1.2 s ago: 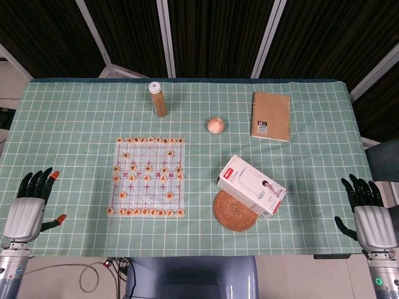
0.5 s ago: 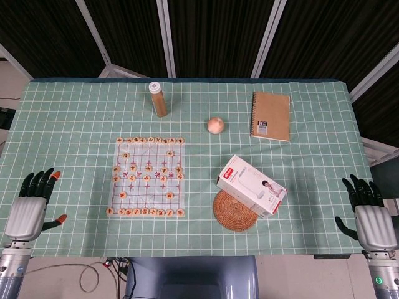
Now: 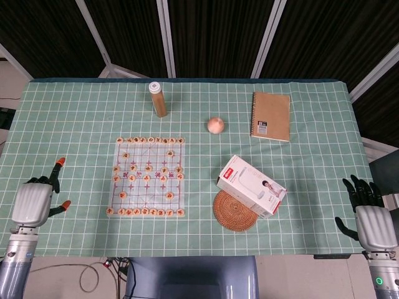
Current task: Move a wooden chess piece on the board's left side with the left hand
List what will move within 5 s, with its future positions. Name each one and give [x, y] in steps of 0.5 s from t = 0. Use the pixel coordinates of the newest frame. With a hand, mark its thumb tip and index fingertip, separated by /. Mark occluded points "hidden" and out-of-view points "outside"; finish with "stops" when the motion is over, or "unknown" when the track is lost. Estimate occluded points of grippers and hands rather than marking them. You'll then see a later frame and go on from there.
round wooden chess piece: [116, 178] [116, 178] [116, 178] [116, 178] [116, 178] [116, 178] [116, 178] [116, 178] [116, 178] [115, 175] [115, 169]
left robot hand: [69, 202]/[64, 159] [100, 188]/[104, 164] [110, 186]/[114, 171] [113, 185]/[115, 173] [114, 183]/[117, 173] [115, 183]/[117, 174] [116, 183]/[117, 174] [116, 183]/[118, 174] [116, 183]/[118, 174] [116, 179]/[117, 171] [116, 174]/[118, 165]

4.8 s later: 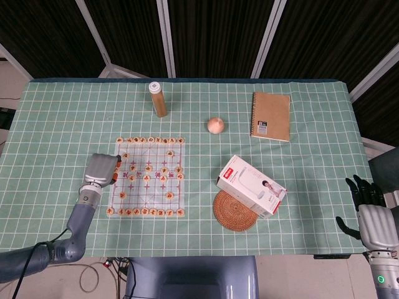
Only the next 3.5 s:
left robot hand: [116, 174]/[118, 166] [116, 173]/[117, 164] [115, 172]/[117, 163] [116, 172]/[118, 164] [116, 172]/[118, 162] [113, 172]/[116, 155] [98, 181]/[100, 153] [64, 211]/[63, 168]

